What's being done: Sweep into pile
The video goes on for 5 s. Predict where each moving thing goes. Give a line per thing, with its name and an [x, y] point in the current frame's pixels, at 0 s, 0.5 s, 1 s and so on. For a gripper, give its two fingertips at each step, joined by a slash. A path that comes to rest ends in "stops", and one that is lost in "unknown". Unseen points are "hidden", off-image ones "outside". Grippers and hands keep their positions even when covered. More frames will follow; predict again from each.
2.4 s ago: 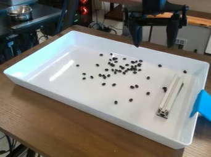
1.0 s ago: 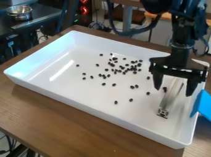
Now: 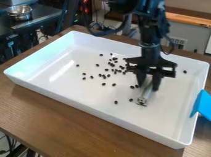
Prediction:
silver aluminium bar: [149, 86] [119, 76] [89, 68] [60, 60] [77, 40] [126, 40] [159, 59] [180, 71] [186, 78] [186, 81] [177, 83]
dark coffee beans: [121, 71] [113, 69] [99, 66] [90, 64] [87, 64] stops
black robot gripper: [140, 87]/[155, 91] [111, 77]/[124, 81] [81, 69]/[92, 73] [54, 61]/[65, 65] [71, 40]/[82, 44] [117, 41]/[131, 44] [151, 61]/[166, 65] [173, 75]/[188, 79] [179, 82]/[194, 87] [179, 85]/[193, 90] [171, 86]/[184, 90]

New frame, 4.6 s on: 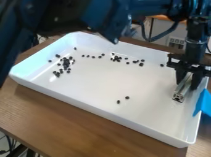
silver aluminium bar: [186, 82] [174, 82] [159, 77] [143, 73] [128, 68] [91, 56] [68, 55] [83, 36] [95, 53] [97, 59] [85, 57]
dark coffee beans: [89, 64] [87, 64] [86, 64] [85, 64] [84, 63] [76, 61] [75, 61] [75, 61] [75, 61] [74, 61] [70, 61]
black robot gripper: [179, 86]/[193, 90] [168, 84]/[181, 89] [152, 79]/[164, 83] [136, 74]/[148, 78] [121, 68]/[132, 72] [85, 55]/[95, 59] [61, 54]/[72, 57] [77, 34]/[88, 37] [89, 53]/[100, 56] [90, 59]/[102, 62] [78, 57]/[89, 60]

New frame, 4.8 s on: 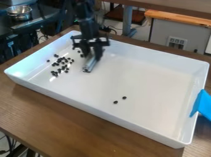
silver aluminium bar: [94, 58] [71, 55] [78, 43] [110, 61] [137, 95] [118, 98] [89, 90] [77, 90] [88, 75] [86, 94] [79, 97]
dark coffee beans: [73, 61] [65, 61] [60, 62] [58, 63] [58, 63] [58, 63] [54, 66] [47, 71] stops
white plastic tray: [113, 83] [113, 83] [112, 85] [111, 86] [111, 86] [111, 86] [110, 88] [107, 93] stops
black robot gripper: [87, 58]/[98, 61] [65, 56]/[76, 58] [70, 45]/[83, 47] [102, 63]/[116, 65] [129, 96]/[144, 99] [109, 98]/[124, 102] [82, 90]/[95, 94] [69, 90]/[82, 94] [81, 75]/[94, 79] [78, 93]/[91, 98] [72, 96]/[85, 101]

